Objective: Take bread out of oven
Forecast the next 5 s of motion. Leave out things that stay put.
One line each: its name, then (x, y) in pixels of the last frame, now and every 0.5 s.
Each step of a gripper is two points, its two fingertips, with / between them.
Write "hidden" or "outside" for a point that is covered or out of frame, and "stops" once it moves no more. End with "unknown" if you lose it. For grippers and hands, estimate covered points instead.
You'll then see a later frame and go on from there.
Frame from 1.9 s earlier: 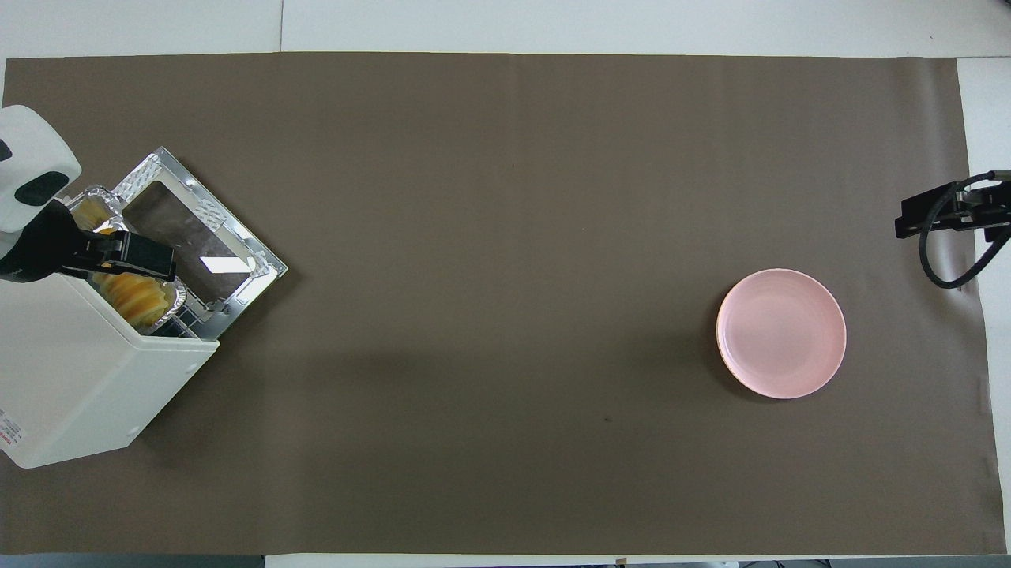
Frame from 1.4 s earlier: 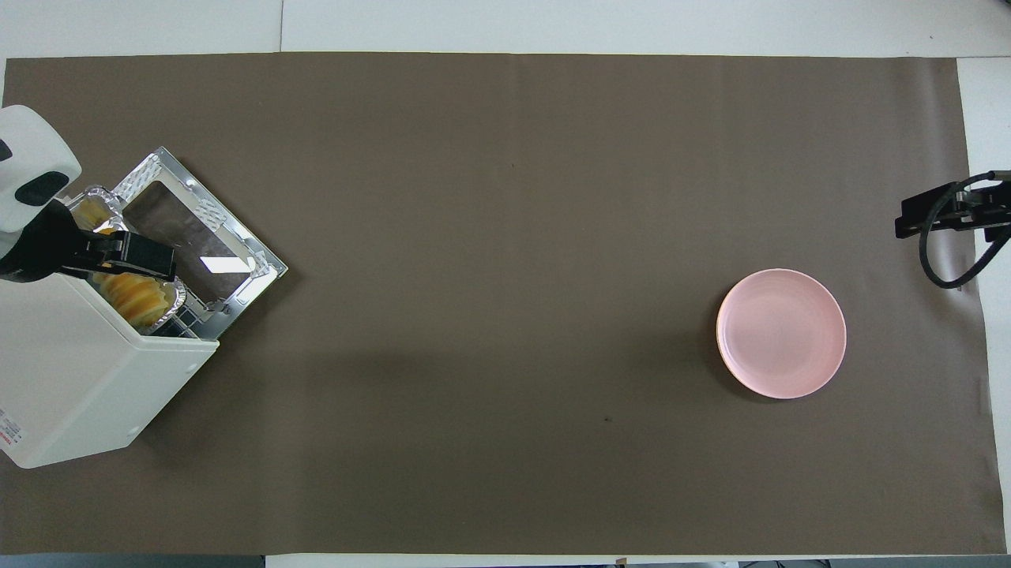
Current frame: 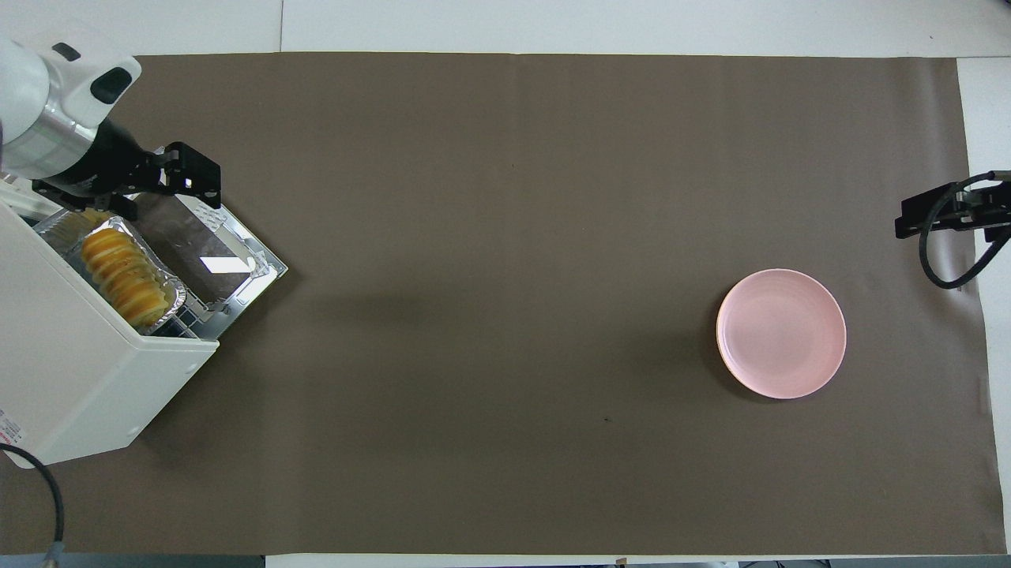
robot's left gripper: (208, 200)/(129, 212) (209, 155)/(136, 176) (190, 168)/(122, 196) (196, 196)/(132, 222) (191, 205)/(129, 233) (188, 209)/(129, 241) (184, 210)/(125, 242) (179, 206)/(119, 239) (170, 214)/(111, 247) (177, 210)/(120, 244) (181, 225)/(130, 256)

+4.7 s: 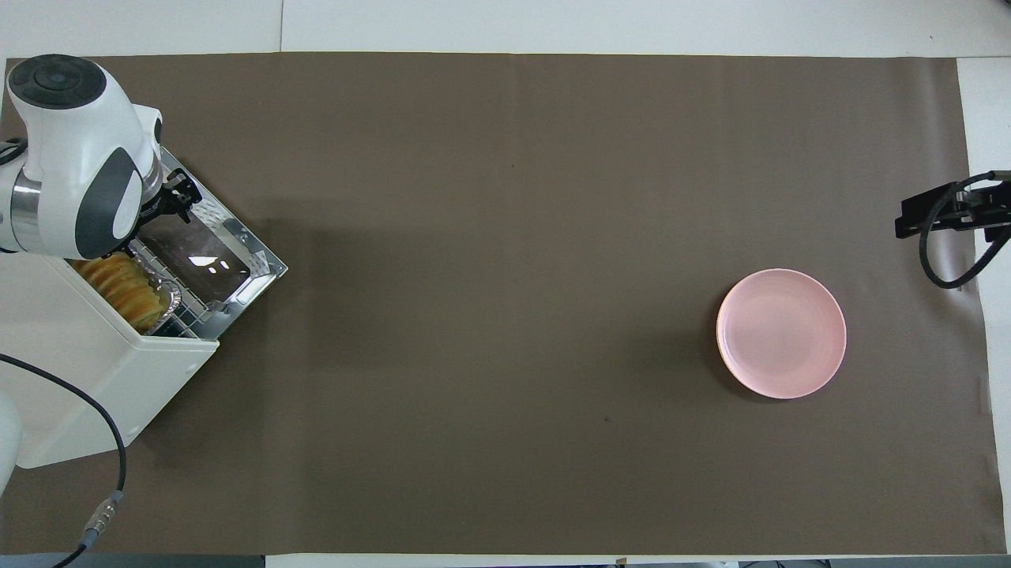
aluminium foil tray: (106, 267) (107, 268) (112, 268) (126, 256) (181, 240) (283, 222) (354, 195) (451, 206) (505, 233) (528, 276) (529, 283)
golden ridged bread loaf: (117, 282) (118, 284) (123, 284) (134, 267) (188, 248) (292, 225) (364, 199) (459, 212) (513, 239) (536, 281) (536, 288)
robot's left gripper: (178, 216)/(126, 248) (180, 235)/(136, 262) (166, 252)/(151, 261) (165, 245)/(163, 245) (254, 208)/(253, 209) (360, 185)/(359, 186) (401, 171)/(400, 172) (491, 208)/(490, 208) (558, 261)/(557, 261) (569, 283)/(568, 283) (569, 290)/(568, 290)

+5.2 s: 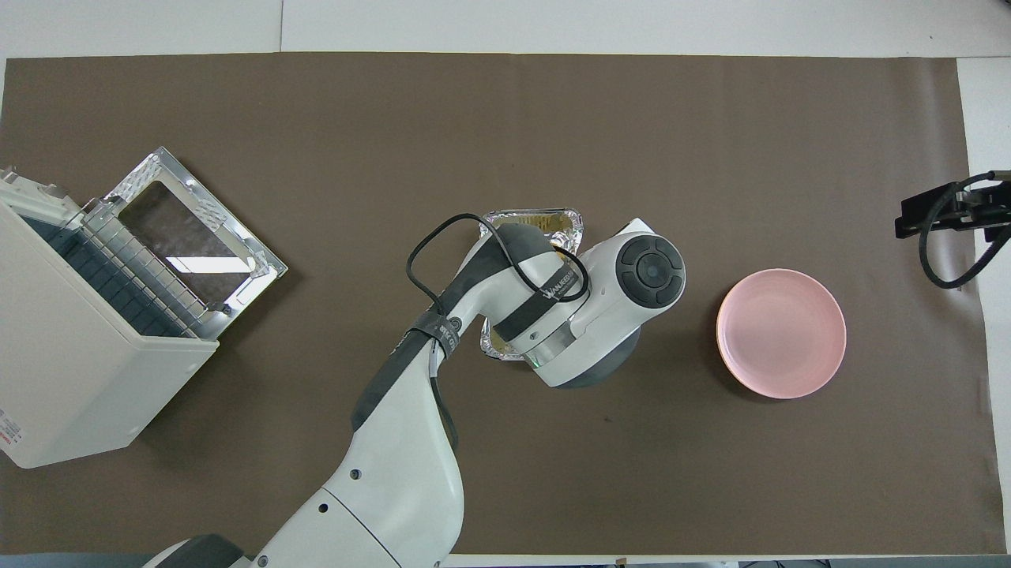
robot's left gripper: (571, 288)/(567, 288) (598, 283)/(551, 282) (596, 254)/(540, 258) (544, 196)/(482, 201) (382, 163)/(305, 163) (212, 171)/(124, 178) (121, 222)/(24, 226) (118, 234)/(28, 236) (139, 230)/(51, 230) (156, 223)/(69, 221) (154, 218)/(69, 215)
robot's right gripper: (987, 231)/(903, 228) (987, 232)/(903, 228) (985, 232)/(902, 229) (978, 230)/(895, 228) (930, 219)/(852, 219) (756, 211)/(689, 213) (662, 240)/(600, 244) (620, 257)/(559, 255) (612, 257)/(553, 254) (612, 272)/(556, 273) (611, 278)/(560, 280)

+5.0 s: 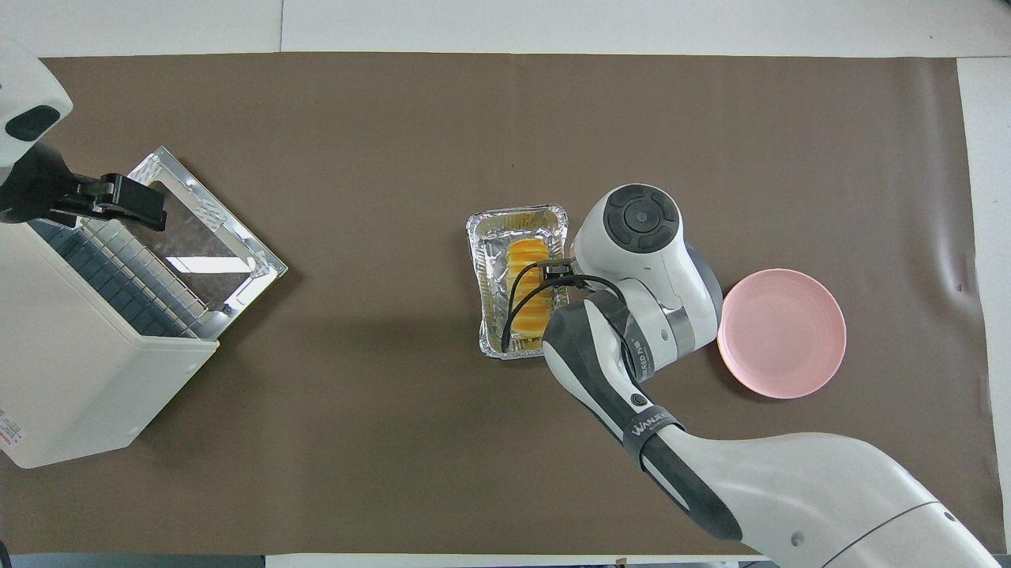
aluminium foil tray: (523, 282) (526, 282) (532, 271) (654, 205) (735, 189) (774, 190) (774, 198) stops
golden ridged bread loaf: (529, 287) (531, 287) (540, 278) (657, 211) (732, 199) (768, 200) (768, 206) stops
robot's right gripper: (610, 278)/(560, 279) (583, 286)/(565, 286) (574, 277)/(573, 277) (676, 222)/(675, 222) (804, 201)/(803, 201) (807, 206)/(806, 206) (801, 210)/(800, 210) (802, 214)/(797, 214) (828, 200)/(784, 198) (798, 195)/(749, 195) (793, 201)/(743, 201)

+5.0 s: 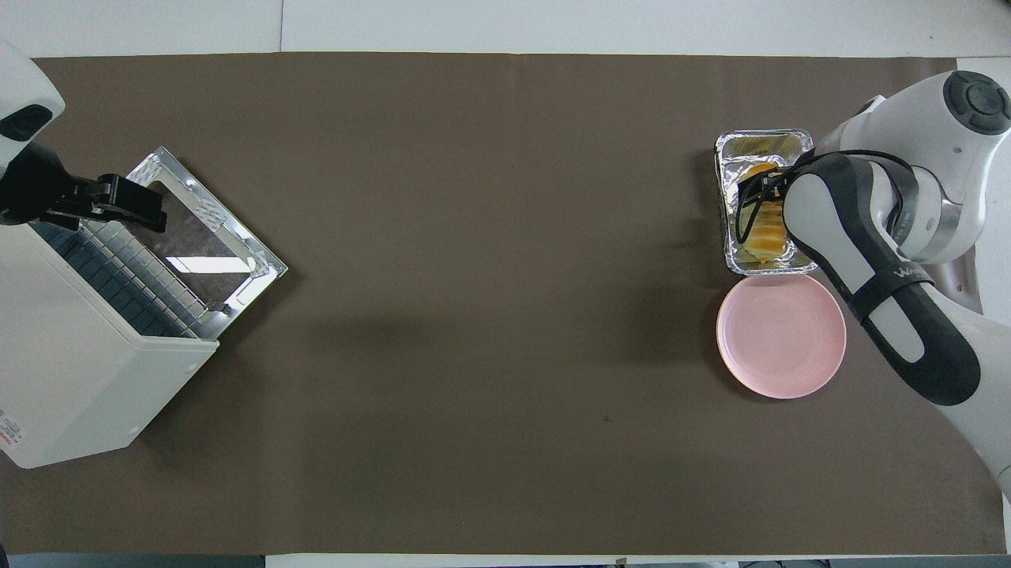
golden ridged bread loaf: (763, 211) (763, 211) (765, 211) (791, 225) (816, 285) (801, 353) (789, 352) (787, 340) stops
robot's right gripper: (792, 200)/(743, 201) (788, 210)/(737, 210) (766, 213)/(753, 213) (793, 218)/(787, 219) (826, 306)/(819, 306) (800, 360)/(793, 359) (786, 352)/(780, 351) (791, 339)/(783, 339) (806, 336)/(767, 334) (856, 290)/(792, 290) (948, 258)/(868, 259)

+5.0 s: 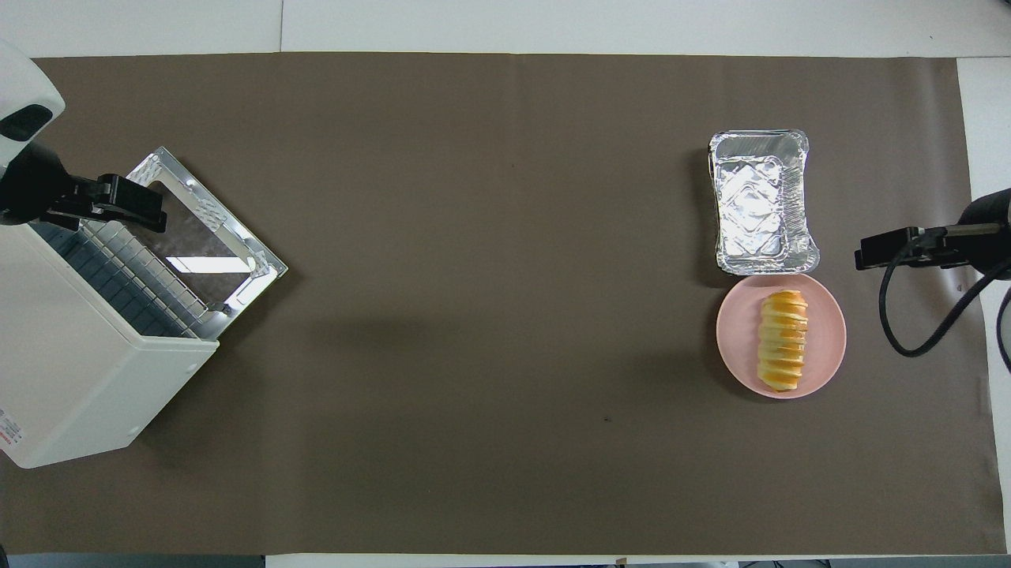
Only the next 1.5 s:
robot's right gripper: (952, 258)/(871, 259) (988, 241)/(904, 240) (985, 259)/(900, 258) (998, 261)/(911, 261)

